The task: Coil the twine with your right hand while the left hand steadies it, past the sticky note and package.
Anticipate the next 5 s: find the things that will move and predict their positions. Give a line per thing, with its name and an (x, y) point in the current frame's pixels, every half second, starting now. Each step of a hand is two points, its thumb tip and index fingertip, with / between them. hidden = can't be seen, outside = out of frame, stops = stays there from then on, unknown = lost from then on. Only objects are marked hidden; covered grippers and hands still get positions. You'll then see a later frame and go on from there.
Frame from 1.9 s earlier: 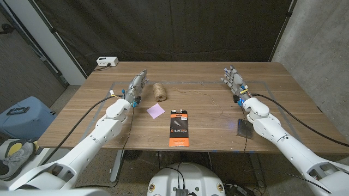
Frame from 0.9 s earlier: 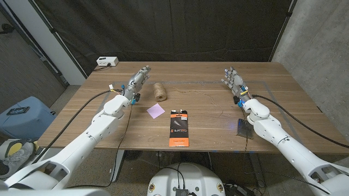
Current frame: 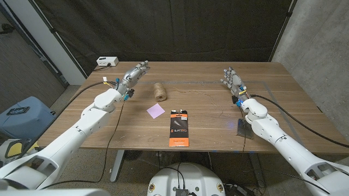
left hand: (145, 69)/(147, 61) (146, 67)/(149, 59) (146, 66)/(150, 58) (147, 65)/(152, 57) (147, 68)/(153, 58) (146, 70)/(154, 59) (145, 72)/(155, 60) (144, 74)/(156, 61) (144, 74)/(156, 62) (143, 75)/(157, 63) (142, 76)/(159, 66)

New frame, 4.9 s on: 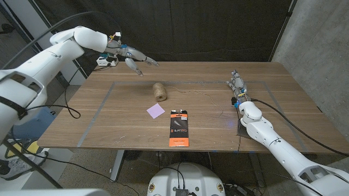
left hand: (142, 76)/(159, 65) (142, 76)/(160, 67) (142, 77)/(162, 69) (142, 78)/(163, 71) (143, 79)/(164, 73) (143, 81)/(163, 75) (142, 82)/(163, 77) (142, 84)/(163, 79) (143, 85)/(163, 81) (144, 86)/(164, 82) (145, 87)/(165, 83)
right hand: (233, 79)/(235, 70) (234, 80)/(236, 72) (236, 81)/(237, 73) (237, 83)/(238, 75) (238, 83)/(239, 75) (238, 84)/(240, 76) (239, 85)/(240, 77) (240, 86)/(241, 77) stops

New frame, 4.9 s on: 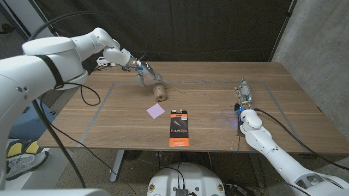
left hand: (145, 87)/(165, 83) (147, 87)/(166, 84) (148, 88)/(167, 86) (148, 90)/(166, 88) (148, 90)/(166, 90) (149, 91)/(166, 90) (150, 93)/(167, 91) (150, 94)/(165, 92) (149, 93)/(165, 91) stops
right hand: (242, 87)/(243, 78) (244, 87)/(245, 78) (246, 88)/(247, 79) (248, 88)/(249, 79) (249, 88)/(250, 79) (250, 89)/(251, 80) stops

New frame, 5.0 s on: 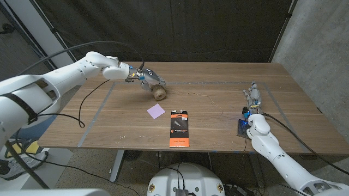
brown twine spool: (158, 91) (159, 90) (161, 90) (163, 88) (166, 85) (167, 84) (168, 83) (168, 83) (169, 81) (170, 78) (172, 75)
left hand: (151, 91)/(165, 88) (152, 90)/(166, 87) (153, 89)/(168, 85) (155, 88)/(170, 83) (158, 86)/(172, 80) (160, 85)/(173, 78) (161, 84)/(174, 77) (161, 84)/(174, 77) (162, 83)/(175, 75) (163, 81)/(176, 72) (165, 78)/(177, 68)
right hand: (252, 90)/(254, 81) (252, 90)/(254, 82) (254, 90)/(255, 82) (254, 90)/(255, 81) (253, 90)/(253, 81) (250, 88)/(250, 80) (248, 86)/(248, 78) (249, 81)/(248, 72) (247, 78)/(246, 69) (243, 76)/(242, 68) (240, 76)/(238, 67)

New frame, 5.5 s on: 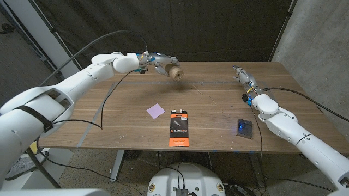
brown twine spool: (174, 71) (177, 70) (179, 69) (182, 68) (183, 67) (185, 65) (187, 64) (189, 62) (189, 60) stops
left hand: (167, 75)/(179, 65) (171, 74)/(182, 63) (174, 73)/(184, 62) (176, 73)/(186, 61) (178, 71)/(188, 60) (180, 70)/(190, 58) (181, 68)/(191, 57) (183, 67)/(192, 55) (182, 66)/(191, 53) stops
right hand: (237, 75)/(233, 67) (236, 75)/(232, 67) (235, 75)/(231, 68) (232, 75)/(228, 69) (230, 75)/(227, 69) (226, 75)/(224, 69) (221, 75)/(220, 69) (217, 76)/(217, 70) (215, 75)/(214, 69) (213, 75)/(212, 69) (209, 76)/(209, 70)

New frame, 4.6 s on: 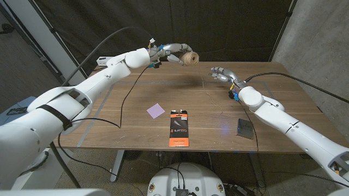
brown twine spool: (189, 59) (190, 59) (190, 58) (191, 58) (193, 57) (194, 56) (193, 56) (194, 55) stops
left hand: (183, 64)/(191, 51) (183, 64)/(192, 51) (184, 64)/(193, 51) (185, 63)/(193, 50) (187, 62)/(195, 49) (188, 62)/(196, 48) (188, 62)/(195, 48) (188, 61)/(195, 47) stops
right hand: (212, 75)/(211, 69) (209, 76)/(208, 70) (206, 77)/(205, 71) (203, 78)/(202, 72) (201, 78)/(201, 72) (199, 78)/(199, 73) (199, 78)/(197, 75) (197, 78)/(196, 76) (196, 79)/(194, 77) (194, 79)/(192, 77) (193, 79)/(191, 78)

